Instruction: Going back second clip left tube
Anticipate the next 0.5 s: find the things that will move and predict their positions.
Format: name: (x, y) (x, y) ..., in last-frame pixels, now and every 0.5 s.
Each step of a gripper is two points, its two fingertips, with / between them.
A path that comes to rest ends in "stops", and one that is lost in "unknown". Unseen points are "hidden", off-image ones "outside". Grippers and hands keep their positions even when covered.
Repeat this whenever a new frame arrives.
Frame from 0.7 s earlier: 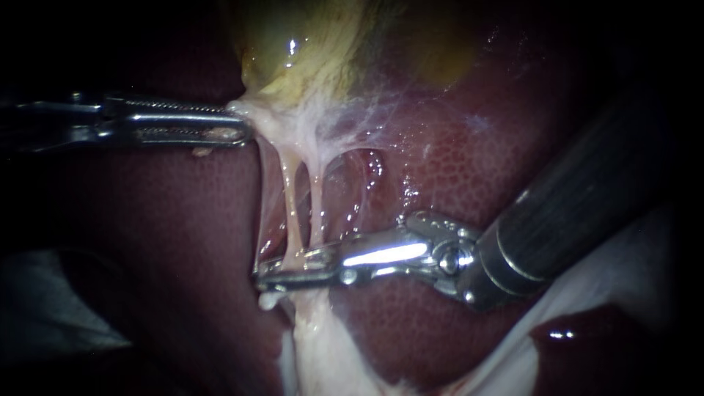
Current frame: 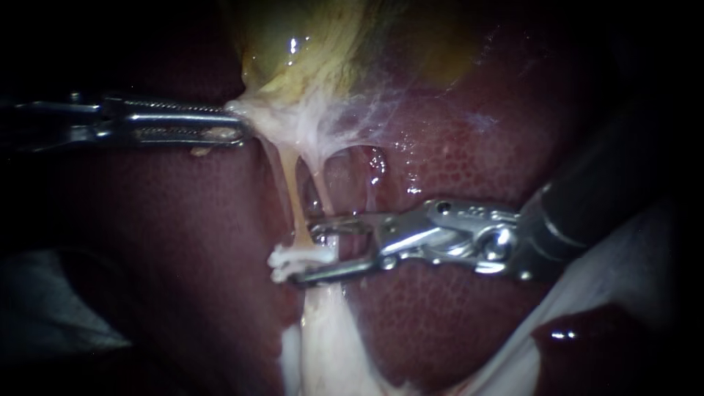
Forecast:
right gripper: (311, 229)/(293, 279) (379, 214)/(378, 277)

